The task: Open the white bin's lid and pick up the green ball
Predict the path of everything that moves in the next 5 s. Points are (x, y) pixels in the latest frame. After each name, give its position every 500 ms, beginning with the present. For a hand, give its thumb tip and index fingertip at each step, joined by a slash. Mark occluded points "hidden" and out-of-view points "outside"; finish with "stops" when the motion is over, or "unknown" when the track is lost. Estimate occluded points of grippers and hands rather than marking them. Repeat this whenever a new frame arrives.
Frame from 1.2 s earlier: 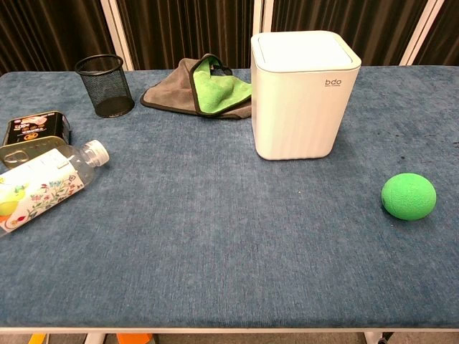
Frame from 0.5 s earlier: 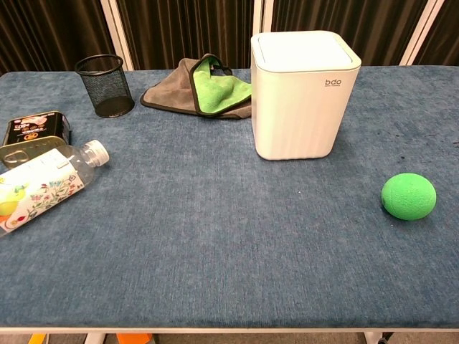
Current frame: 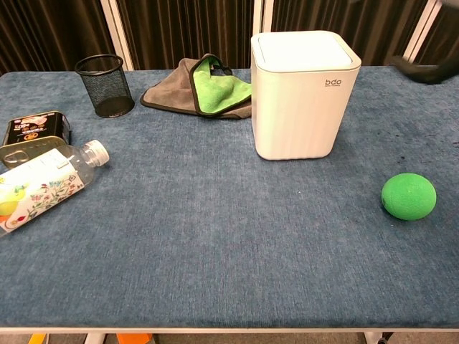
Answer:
white bin lid: (303, 49) (302, 50) (301, 44) (299, 19) stops
green ball: (408, 196) (408, 196) (408, 196) (408, 196) (408, 196) (408, 196) (408, 191) (421, 117) (394, 5) (332, 44) hidden
five-fingered robot hand: (394, 60)/(350, 0) (351, 79)/(318, 41) (342, 85)/(316, 50) (380, 72)/(348, 15) (454, 177)/(401, 96) (430, 235)/(376, 174) (421, 217)/(375, 170) (435, 143)/(395, 100) (414, 24)/(368, 0) (350, 50)/(317, 0) (412, 70)/(415, 0)

